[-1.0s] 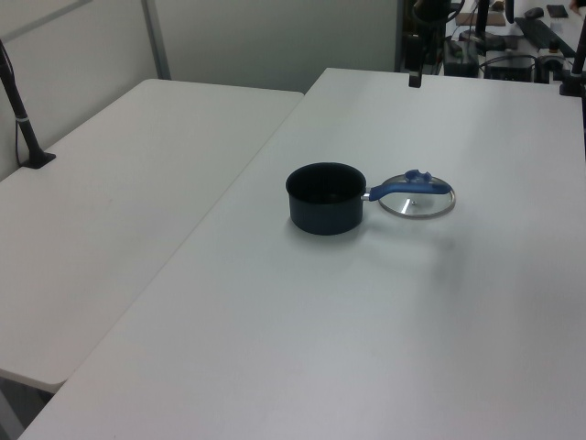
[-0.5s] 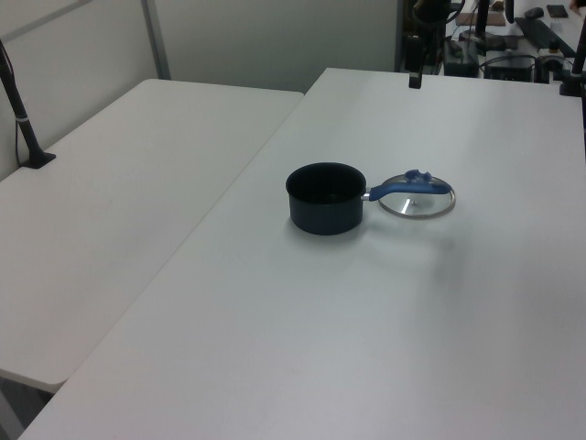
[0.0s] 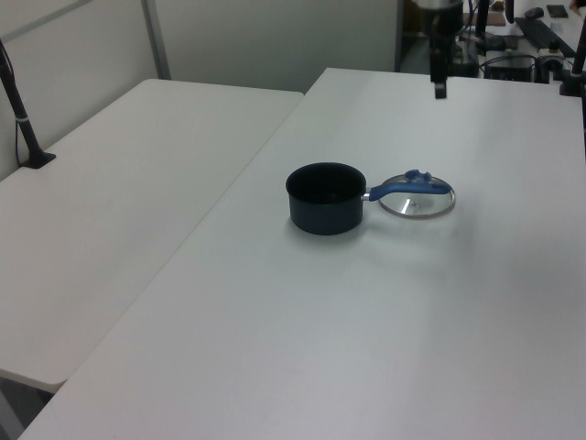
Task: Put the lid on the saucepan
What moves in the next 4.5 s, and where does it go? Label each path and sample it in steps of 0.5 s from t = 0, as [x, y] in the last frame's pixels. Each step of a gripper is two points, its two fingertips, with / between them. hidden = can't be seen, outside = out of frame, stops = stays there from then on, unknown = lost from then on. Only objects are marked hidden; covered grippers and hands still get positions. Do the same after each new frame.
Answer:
glass lid with blue knob: [417, 194] [417, 194] [417, 194] [415, 196] [409, 168] [380, 141] [342, 158] [327, 170] [324, 181] [324, 181]
gripper: [448, 80]/[441, 100] [450, 129]/[442, 146] [432, 165]/[421, 182] [422, 179]/[409, 196] [417, 173]/[408, 184] [389, 124]/[378, 133] [345, 151]/[333, 160] [334, 159]/[321, 168] [335, 160]/[317, 174] [362, 128]/[342, 144]

